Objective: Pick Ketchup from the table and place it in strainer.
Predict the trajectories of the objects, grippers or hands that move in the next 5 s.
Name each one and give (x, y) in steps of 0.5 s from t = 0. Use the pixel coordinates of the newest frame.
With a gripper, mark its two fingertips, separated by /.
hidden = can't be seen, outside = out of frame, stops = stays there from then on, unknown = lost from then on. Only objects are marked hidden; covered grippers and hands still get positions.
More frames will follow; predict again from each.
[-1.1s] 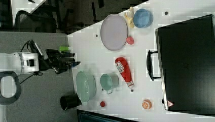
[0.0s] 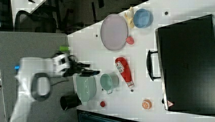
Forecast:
red ketchup bottle: (124, 71) (124, 71) (124, 71) (124, 71) (115, 68) (101, 64) (85, 69) (70, 77) (76, 81) (81, 84) (86, 87)
robot gripper: (100, 72)/(90, 66) (112, 70)/(105, 67) (122, 69)/(117, 69) (129, 72)/(123, 71) (123, 70)/(116, 70) (109, 66)/(103, 66) (93, 71)/(87, 71) (78, 79)/(72, 79) (80, 81)/(74, 80) (82, 83)/(75, 80) (83, 84)/(77, 79)

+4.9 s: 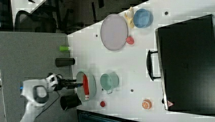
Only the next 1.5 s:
robot gripper: (83, 84)/(77, 81) (84, 83)/(78, 74) (86, 83)/(79, 68) (87, 82)/(79, 64)

